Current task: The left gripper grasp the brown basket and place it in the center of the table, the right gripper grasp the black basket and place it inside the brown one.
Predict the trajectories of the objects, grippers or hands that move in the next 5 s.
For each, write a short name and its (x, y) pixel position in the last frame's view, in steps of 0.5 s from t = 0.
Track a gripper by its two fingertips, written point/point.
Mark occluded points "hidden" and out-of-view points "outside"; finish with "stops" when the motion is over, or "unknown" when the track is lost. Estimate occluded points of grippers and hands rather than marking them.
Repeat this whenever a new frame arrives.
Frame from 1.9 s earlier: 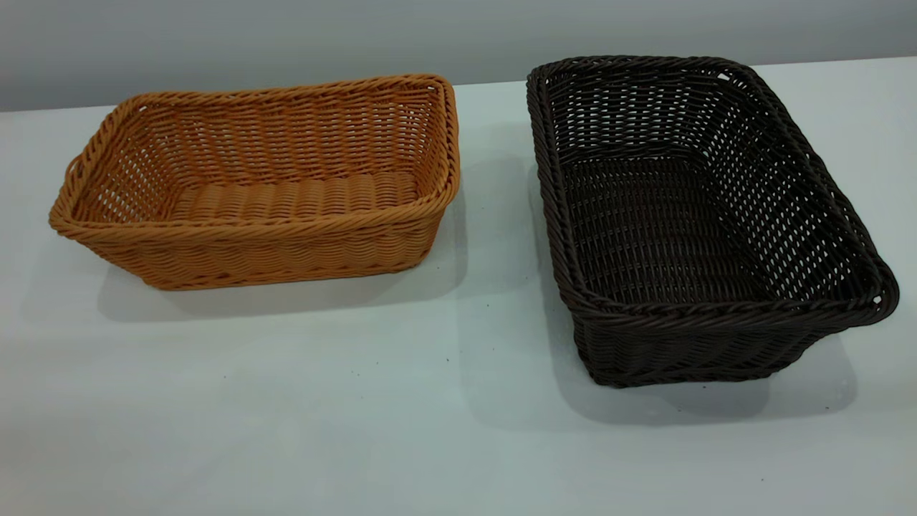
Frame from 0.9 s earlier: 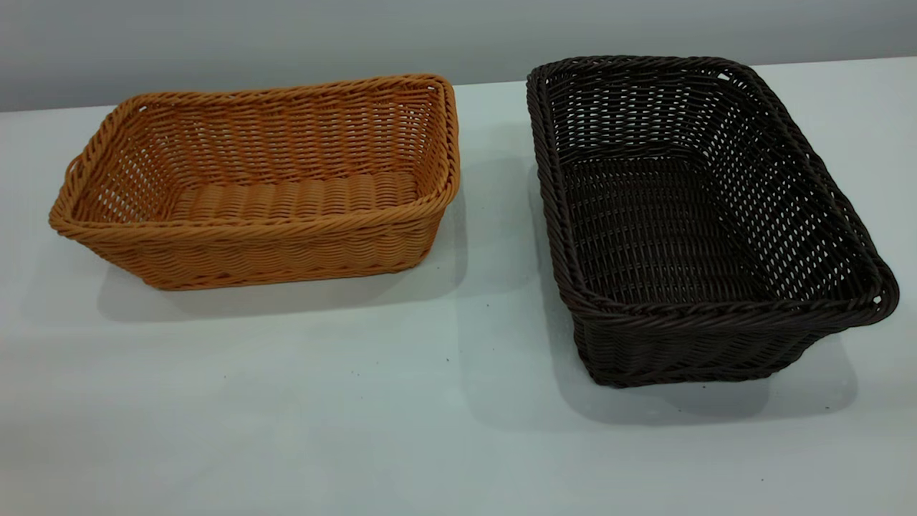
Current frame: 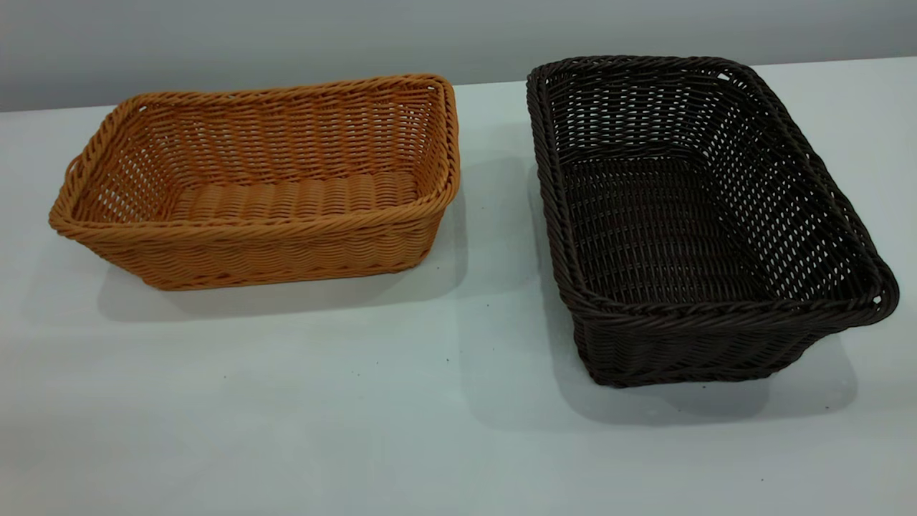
robot's left gripper: outside outside outside outside outside outside/(34, 89) (143, 182)/(159, 236) (173, 178)/(191, 230) (191, 173)/(208, 227) stops
robot's right gripper: outside outside outside outside outside outside outside outside (889, 65)/outside (761, 241)/(796, 308) (749, 300)/(784, 360)

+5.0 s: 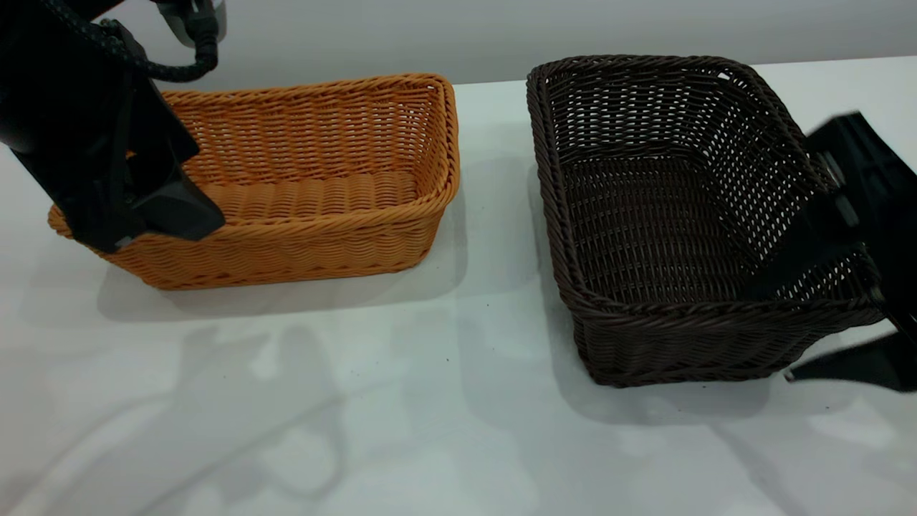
black wicker basket: (695, 221) (695, 221) (695, 221) (695, 223) (691, 218) (685, 204) (711, 135) (735, 105) (749, 44) (710, 7) (685, 0)
robot's left gripper: (194, 170)/(213, 223) (194, 171)/(213, 224) (194, 174)/(212, 226) (194, 174)/(212, 227) (195, 181)/(209, 223) (196, 185)/(209, 218) (196, 184)/(209, 216) (196, 184)/(209, 217) (206, 219)/(217, 251) (207, 226)/(213, 261) (232, 214)/(237, 254)
robot's right gripper: (753, 305)/(788, 366) (734, 305)/(767, 362) (717, 329)/(750, 383) (680, 337)/(709, 383) (683, 335)/(707, 371) (678, 317)/(702, 352) (688, 231)/(709, 268) (747, 183)/(772, 219) (797, 145)/(825, 178) (787, 23)/(822, 49) (791, 19)/(827, 42)

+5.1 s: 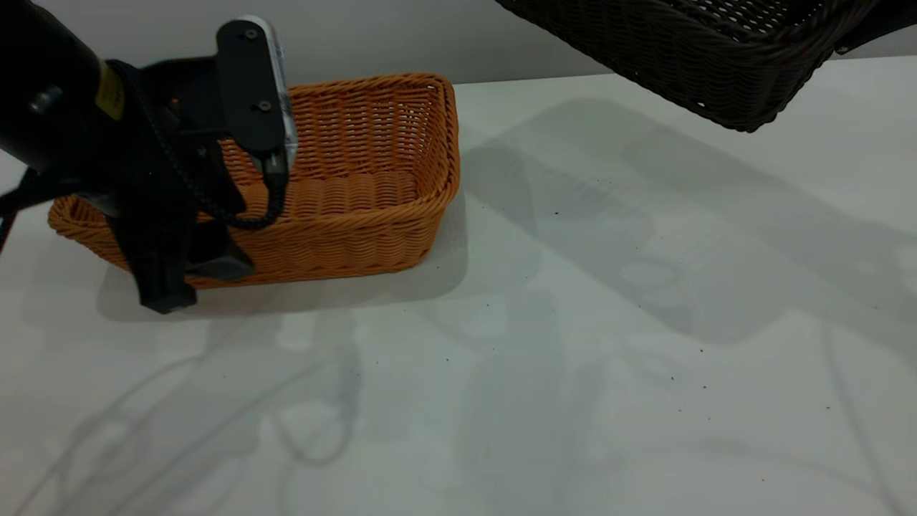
brown wicker basket: (266, 183) (266, 183) (259, 185) (263, 202) (325, 228) (408, 258) (434, 270) (423, 274) (418, 277) stops
black wicker basket: (682, 0) (676, 0) (664, 0) (656, 0) (652, 0) hidden hidden hidden hidden hidden hidden
robot's left gripper: (238, 223)/(243, 270) (259, 222)/(265, 271) (288, 257)/(289, 267) (277, 264)/(277, 274) (370, 292)/(370, 304) (453, 341)/(454, 354) (461, 374)/(462, 387) (458, 376)/(458, 389) (449, 358)/(451, 420) (442, 302)/(442, 381) (448, 214)/(446, 302)
robot's right gripper: (791, 19)/(827, 42) (790, 19)/(826, 41) outside/(825, 8) outside stops

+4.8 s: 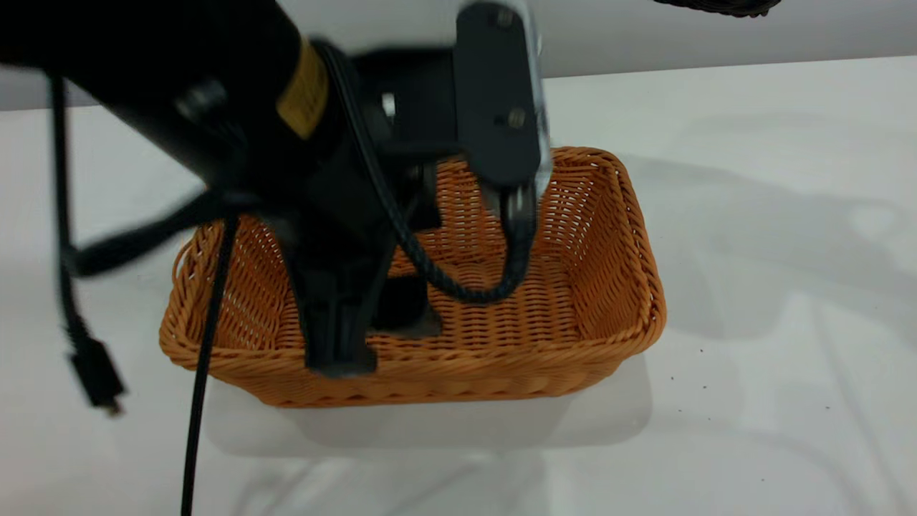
black wicker basket: hidden (559, 0) (441, 14) (377, 91) (371, 163) (379, 194) (388, 212) (394, 221) (400, 227) stops
robot's left gripper: (428, 242)/(429, 324) (441, 4)/(456, 109) outside outside outside outside outside outside outside outside outside
robot's right gripper: outside outside (654, 5)/(688, 14) (576, 101)/(609, 108) (561, 184)/(593, 190) (562, 200)/(594, 205) (565, 228)/(596, 232) (569, 229)/(601, 233) (560, 233)/(616, 237) (574, 195)/(631, 197) (567, 151)/(623, 154)

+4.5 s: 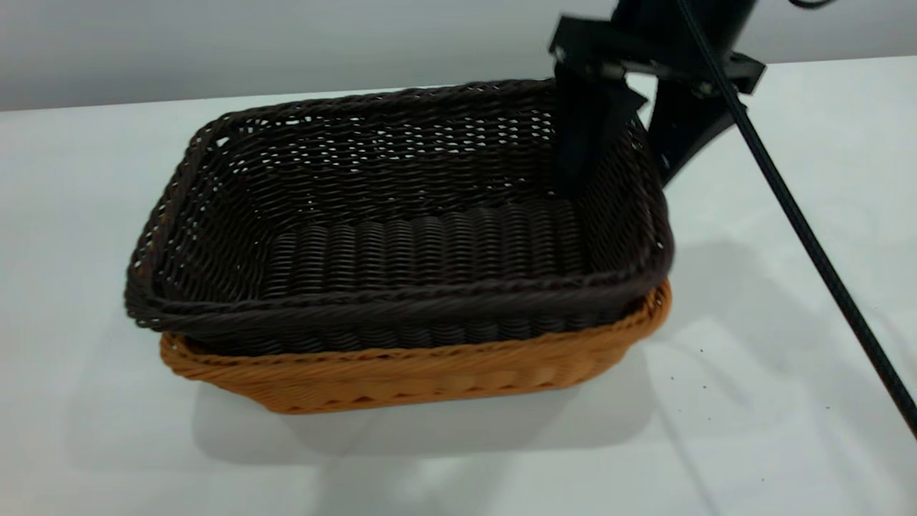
robot's right gripper: (572, 192)/(629, 194) (569, 151)/(625, 154) (607, 137)/(662, 133) outside outside outside outside outside outside outside outside

